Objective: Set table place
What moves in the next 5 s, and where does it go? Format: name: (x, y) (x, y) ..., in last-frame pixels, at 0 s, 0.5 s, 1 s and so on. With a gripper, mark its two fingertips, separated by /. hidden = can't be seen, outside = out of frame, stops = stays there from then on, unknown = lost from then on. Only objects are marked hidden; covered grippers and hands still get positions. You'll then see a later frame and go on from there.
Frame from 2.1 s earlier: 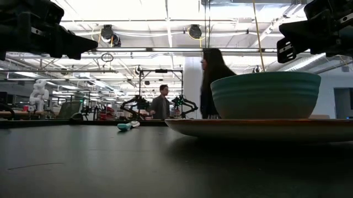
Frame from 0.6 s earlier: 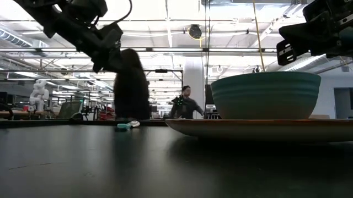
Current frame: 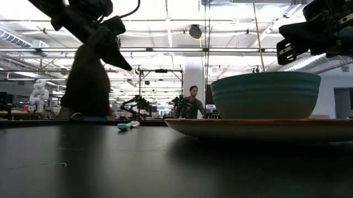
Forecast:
left gripper: (130, 69)/(131, 69) (138, 78)/(139, 78) (140, 75)/(138, 75) (139, 92)/(137, 92) (139, 107)/(137, 107) (140, 108)/(134, 108) (141, 108)/(128, 108) (136, 116)/(118, 118) (141, 118)/(123, 121) (139, 120)/(123, 123) (138, 122)/(124, 124)

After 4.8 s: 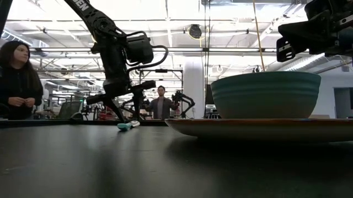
metal spoon with teal handle: (128, 126) (128, 126) (127, 126) (130, 125) (140, 113) (152, 83) (155, 67) (150, 58) (147, 55) (139, 42) (133, 28)
left gripper: (138, 121)/(124, 123) (138, 124)/(124, 125) (135, 127)/(125, 126) (133, 127)/(129, 125) (139, 115)/(136, 114) (149, 92)/(145, 91) (151, 77)/(148, 76) (148, 67)/(146, 67) (147, 63)/(144, 62) (141, 47)/(139, 47) (135, 29)/(134, 30)

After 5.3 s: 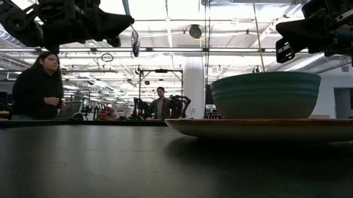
metal spoon with teal handle: (131, 23) (137, 20) (153, 17) (176, 15) (187, 12) (207, 7) (238, 8) (247, 9) (245, 19) (242, 31) hidden
left gripper: (133, 20)/(132, 21) (137, 12)/(136, 14) (152, 5)/(150, 6) (176, 0)/(174, 1) (187, 0)/(185, 1) (207, 0)/(204, 0) (238, 0)/(234, 0) (247, 0)/(243, 1) (247, 5)/(243, 6) (247, 23)/(244, 25) outside
right gripper: (276, 26)/(276, 28) (276, 26)/(276, 28) (276, 26)/(276, 28) (276, 26)/(276, 28) (276, 25)/(276, 27) (276, 25)/(276, 26) (276, 24)/(276, 26) (277, 21)/(276, 23) (277, 15)/(277, 17) (275, 15)/(275, 17) (275, 18)/(274, 19)

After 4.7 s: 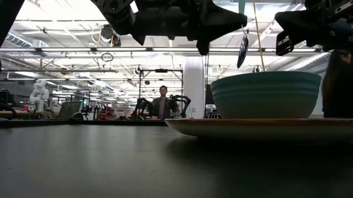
metal spoon with teal handle: (243, 29) hidden (281, 14) (292, 32) (288, 52) (287, 60) (283, 66) (281, 70) stops
teal ribbed bowl: (266, 97) (266, 97) (266, 97) (266, 97) (266, 97) (266, 97) (259, 97) (249, 98) (245, 98) (242, 98) (240, 98)
left gripper: (247, 20)/(244, 21) outside (286, 0)/(282, 0) (296, 27)/(291, 29) (291, 59)/(286, 59) (283, 72)/(279, 72) (272, 80)/(268, 79) (265, 85)/(260, 84) (263, 86)/(259, 85) (261, 88)/(257, 87) (258, 90)/(254, 89)

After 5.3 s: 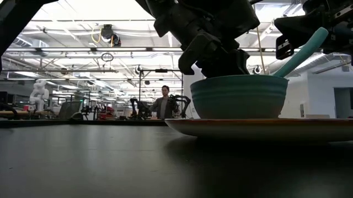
left gripper: (255, 92)/(252, 90) (254, 94)/(251, 91) (252, 95)/(251, 91) (250, 96)/(251, 91) (249, 96)/(250, 90) (247, 92)/(250, 87) (246, 87)/(250, 83) (244, 79)/(249, 77) (239, 73)/(244, 70) (230, 46)/(232, 44) (219, 48)/(223, 45)

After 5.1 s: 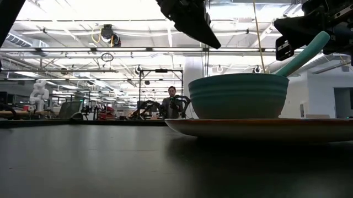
left gripper: (217, 48)/(221, 46) outside outside outside outside outside (106, 3)/(106, 3) (99, 9)/(100, 11) (92, 15)/(92, 16) (88, 24)/(88, 25) (86, 35)/(87, 36)
right gripper: (274, 22)/(274, 24) (274, 22)/(274, 24) (274, 22)/(274, 24) (274, 22)/(274, 24) (274, 22)/(274, 24) (274, 22)/(274, 24) (274, 22)/(274, 24) (274, 22)/(274, 23) (275, 20)/(274, 22) (277, 18)/(276, 19) (280, 14)/(279, 15)

